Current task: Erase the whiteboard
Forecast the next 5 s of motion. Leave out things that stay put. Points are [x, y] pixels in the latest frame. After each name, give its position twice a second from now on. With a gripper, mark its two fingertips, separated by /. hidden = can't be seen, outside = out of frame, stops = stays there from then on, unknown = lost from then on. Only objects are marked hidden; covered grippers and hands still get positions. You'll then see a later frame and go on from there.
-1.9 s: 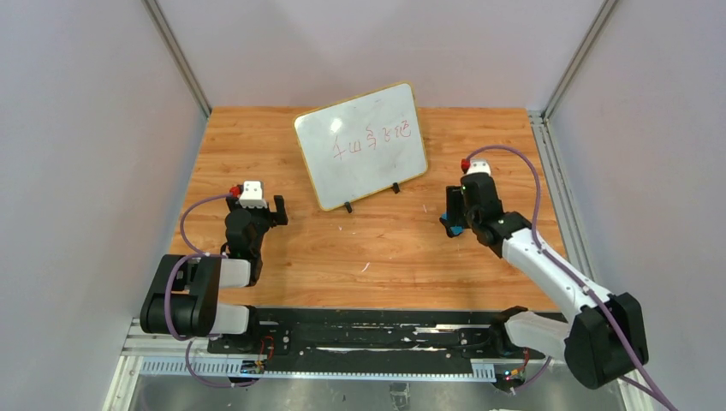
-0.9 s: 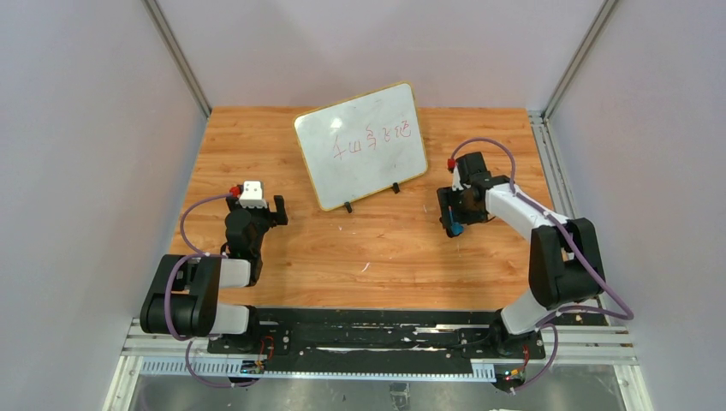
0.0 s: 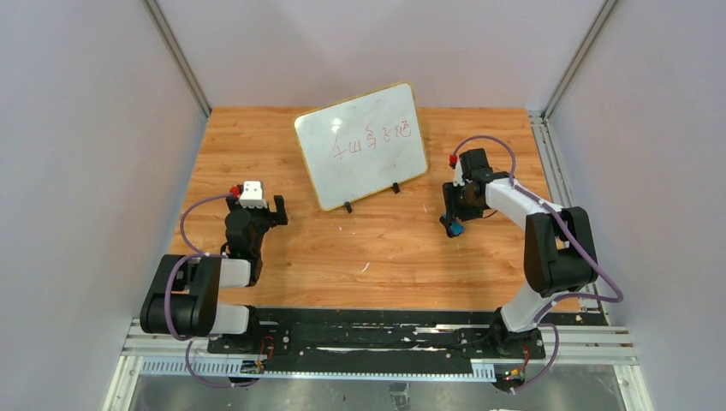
left gripper: [230, 198]/[279, 196] [230, 198]/[279, 196] [230, 198]/[279, 196] [230, 198]/[279, 196] [230, 198]/[279, 196] [260, 184]/[281, 188] [273, 156]/[292, 167] [289, 151]/[306, 161] [298, 148]/[314, 157] [301, 145]/[315, 154] [305, 146]/[315, 152]

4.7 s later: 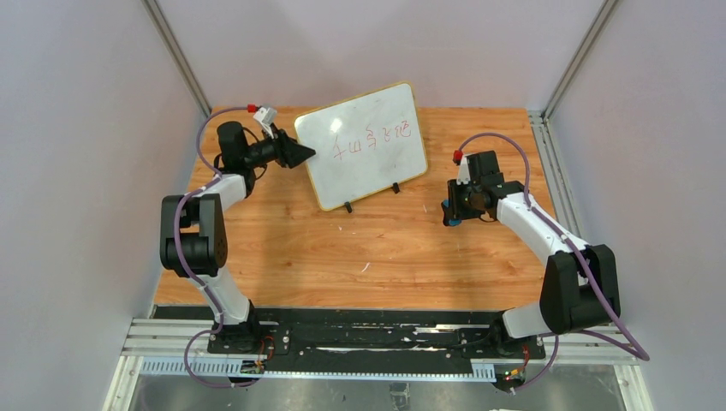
blue eraser: [450, 213] [450, 211] [448, 196] [435, 164] [420, 135] [405, 121] [395, 126] [397, 126] [412, 123] [399, 130] [395, 134]
right gripper: [446, 217]/[457, 212] [446, 215]/[457, 210] [444, 202]/[453, 193] [433, 172]/[439, 157] [417, 144]/[423, 127] [403, 130]/[410, 112] [393, 135]/[398, 117] [395, 135]/[400, 117] [410, 132]/[415, 114] [397, 139]/[403, 121] [392, 143]/[398, 125]

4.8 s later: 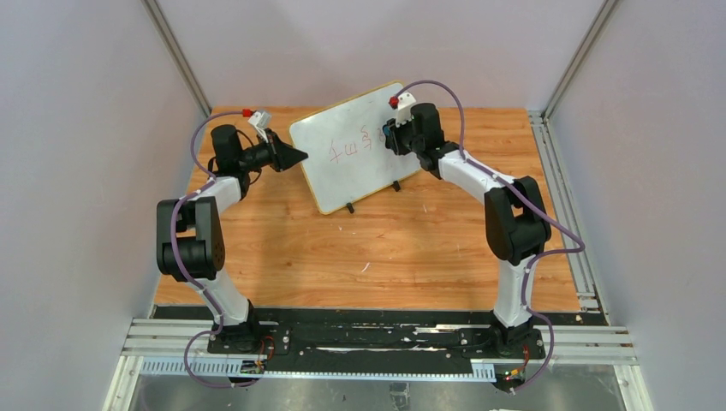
blue eraser: [390, 135] [404, 132] [406, 131] [384, 132] [368, 137] [393, 128] [384, 140] [374, 148] [397, 130] [386, 122] [350, 138]
right gripper: [388, 144]/[394, 126] [401, 141]/[407, 123] [404, 140]/[410, 122] [382, 141]/[387, 123] [367, 146]/[372, 128] [392, 137]/[396, 118] [382, 149]/[387, 131] [373, 157]/[378, 139] [395, 139]/[401, 121] [384, 131]/[389, 113] [350, 147]/[353, 129]

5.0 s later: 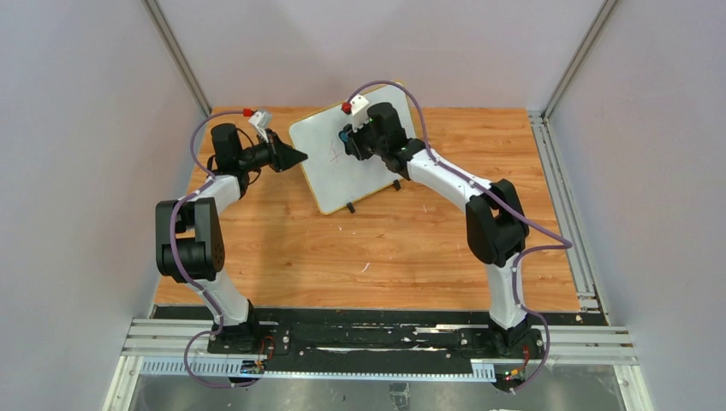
blue eraser: [347, 140] [368, 132] [370, 134] [364, 139] [354, 145] [364, 143] [375, 139] [371, 140] [347, 151] [350, 149] [366, 141]
right gripper: [347, 149]/[351, 131] [367, 141]/[372, 123] [369, 143]/[374, 125] [363, 148]/[367, 130] [353, 154]/[358, 136] [364, 152]/[367, 133] [374, 148]/[378, 130] [370, 149]/[374, 131] [347, 160]/[351, 142] [350, 158]/[353, 140] [365, 150]/[369, 132]

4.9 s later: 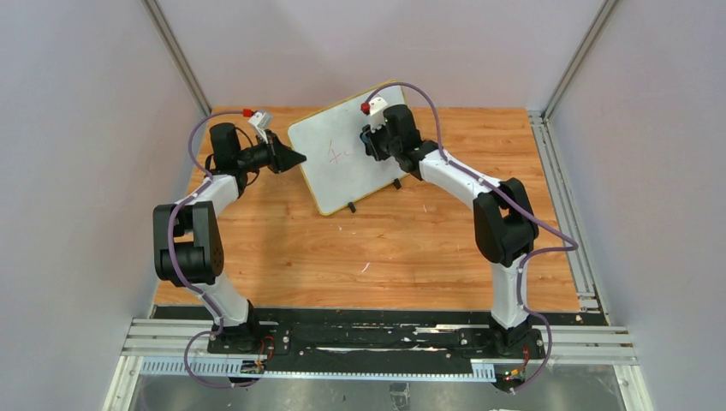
blue eraser: [368, 141] [352, 142] [333, 150] [322, 154] [341, 141] [354, 134] [338, 138] [325, 140] [336, 136] [357, 133] [336, 153]
right gripper: [366, 150]/[371, 132] [352, 151]/[354, 133] [333, 159]/[334, 141] [323, 163]/[323, 145] [342, 150]/[344, 132] [354, 143]/[357, 125] [338, 147]/[342, 128] [325, 149]/[329, 131] [336, 145]/[339, 127] [356, 142]/[360, 124] [336, 162]/[338, 144]

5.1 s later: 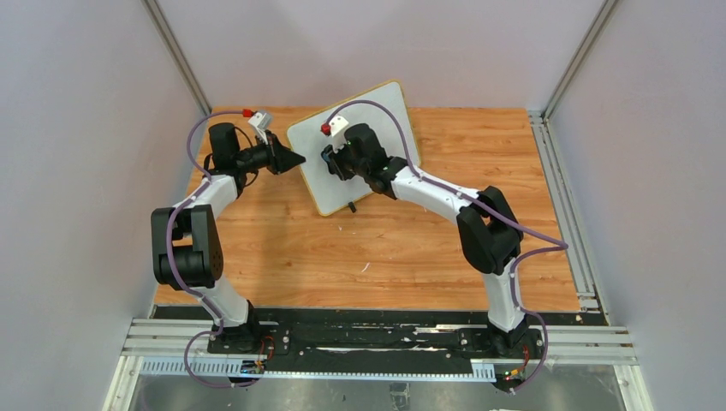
blue eraser: [329, 159] [341, 156] [364, 147] [379, 143] [364, 150] [323, 175] [329, 170] [365, 153] [411, 153] [447, 175] [468, 217]
right gripper: [330, 168]/[331, 150] [342, 165]/[344, 147] [364, 156]/[368, 138] [377, 152]/[382, 134] [363, 159]/[366, 141] [324, 184]/[326, 166] [330, 180]/[332, 161] [364, 162]/[368, 144] [409, 162]/[413, 144] [444, 184]/[450, 169] [464, 220]/[475, 216]

